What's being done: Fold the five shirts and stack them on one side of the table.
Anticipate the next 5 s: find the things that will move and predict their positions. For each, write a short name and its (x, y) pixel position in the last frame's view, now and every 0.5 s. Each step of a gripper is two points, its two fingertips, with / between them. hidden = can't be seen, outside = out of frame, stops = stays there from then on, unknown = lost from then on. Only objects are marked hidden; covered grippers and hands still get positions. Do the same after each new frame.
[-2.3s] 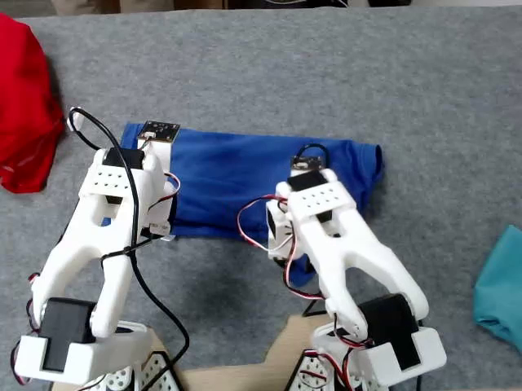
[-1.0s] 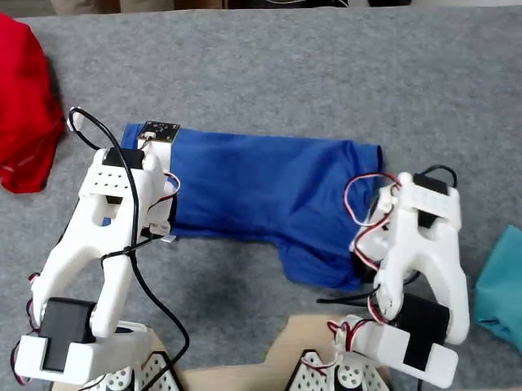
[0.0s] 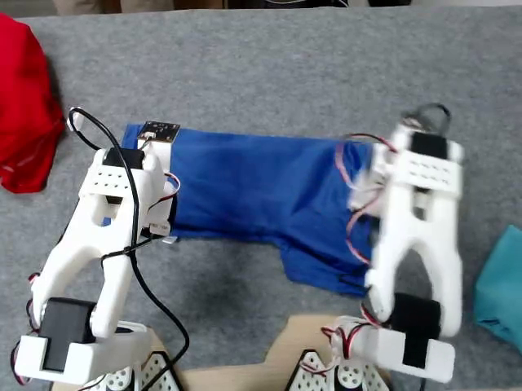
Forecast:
blue shirt: (259, 196) (259, 196) (259, 198) (258, 195) (258, 191) (258, 186) (258, 182) stops
left gripper: (157, 209)/(148, 207) (157, 207)/(148, 206) (157, 207)/(148, 205) (184, 186)/(175, 185) (217, 160)/(209, 159) (235, 142)/(227, 142) (230, 136)/(222, 136) (225, 131)/(216, 131) (220, 129)/(204, 127) (200, 131)/(181, 128) (167, 185)/(148, 181)
right gripper: (371, 213)/(387, 219) (331, 194)/(347, 198) (327, 207)/(338, 210) (330, 187)/(338, 189) (332, 158)/(339, 159) (334, 138)/(341, 139) (336, 133)/(343, 133) (337, 127)/(346, 127) (341, 115)/(356, 114) (349, 135)/(364, 130) (344, 173)/(356, 164)

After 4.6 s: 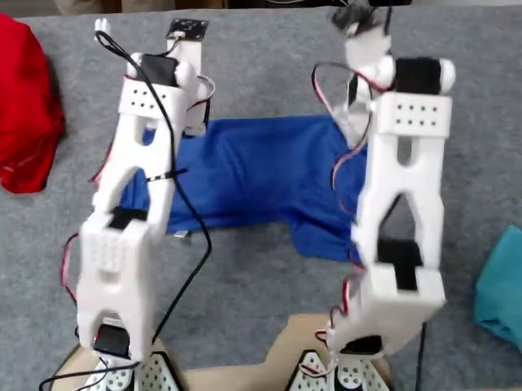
left gripper: (196, 132)/(176, 129) (160, 199)/(141, 194) (148, 203)/(129, 199) (143, 205)/(125, 200) stops
right gripper: (351, 140)/(365, 134) (342, 182)/(354, 171) (325, 191)/(338, 181) (323, 197)/(336, 187) (327, 198)/(340, 188) (331, 197)/(344, 187) (336, 198)/(349, 189) (333, 204)/(346, 195) (331, 210)/(343, 201) (335, 203)/(347, 194) (342, 197)/(353, 189)

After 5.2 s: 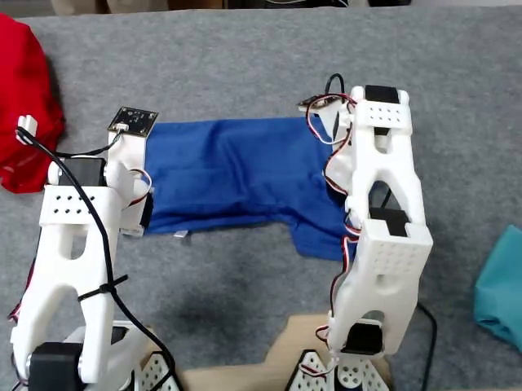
right gripper: (342, 197)/(353, 189) (327, 185)/(338, 176) (315, 184)/(326, 174) (306, 182)/(318, 173) (305, 191)/(316, 182) (305, 200)/(314, 192) (306, 203)/(315, 195) (314, 181)/(326, 172) (326, 178)/(338, 169) (324, 202)/(335, 193) (328, 200)/(335, 194)

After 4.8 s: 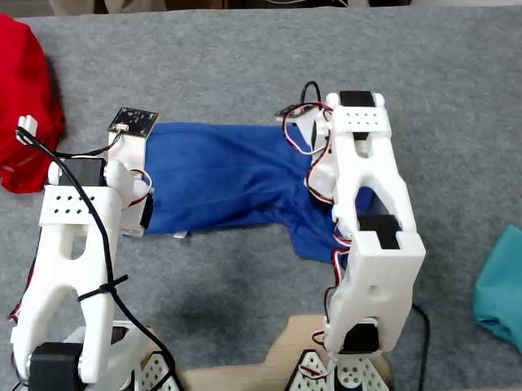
left gripper: (143, 208)/(125, 203) (143, 208)/(125, 203) (143, 208)/(125, 203) (125, 207)/(106, 206) (102, 210)/(84, 211) (89, 216)/(70, 219) (147, 220)/(129, 217) (169, 213)/(150, 209) stops
right gripper: (326, 202)/(334, 195) (330, 197)/(337, 191) (338, 215)/(345, 209) (351, 227)/(362, 218) (401, 256)/(414, 249) (437, 287)/(450, 281) (381, 245)/(396, 243) (364, 214)/(379, 214) (364, 194)/(376, 195) (367, 176)/(375, 176) (373, 160)/(380, 160)

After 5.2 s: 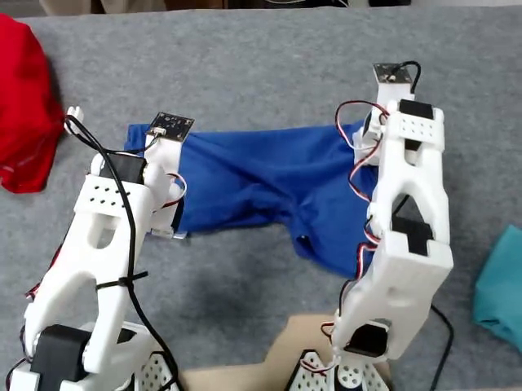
left gripper: (170, 213)/(153, 208) (170, 213)/(153, 208) (170, 211)/(153, 206) (164, 199)/(146, 195) (165, 209)/(147, 205) (162, 205)/(147, 203) (151, 205)/(142, 204) (140, 207)/(132, 206) (147, 180)/(138, 179) (158, 145)/(149, 145) (151, 136)/(138, 137)
right gripper: (375, 156)/(383, 156) (377, 139)/(384, 139) (365, 144)/(373, 143) (372, 150)/(381, 148) (372, 131)/(387, 127) (359, 125)/(374, 120) (358, 135)/(367, 131) (357, 137)/(365, 134) (357, 137)/(364, 133) (357, 136)/(364, 133) (352, 136)/(361, 131)

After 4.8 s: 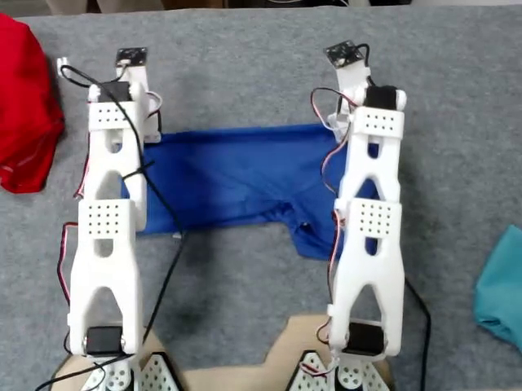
left gripper: (149, 141)/(139, 142) (154, 129)/(137, 129) (168, 128)/(148, 125) (155, 185)/(136, 180) (145, 220)/(127, 215) (143, 216)/(125, 213) (149, 208)/(132, 205) (153, 207)/(139, 204) (150, 208)/(141, 205) (144, 208)/(135, 205) (137, 209)/(129, 206)
right gripper: (356, 138)/(363, 134) (347, 133)/(357, 127) (356, 115)/(370, 106) (356, 163)/(369, 153) (349, 225)/(361, 214) (339, 261)/(350, 250) (327, 262)/(339, 252) (317, 257)/(328, 247) (314, 255)/(324, 246) (322, 250)/(330, 244) (325, 250)/(331, 244)

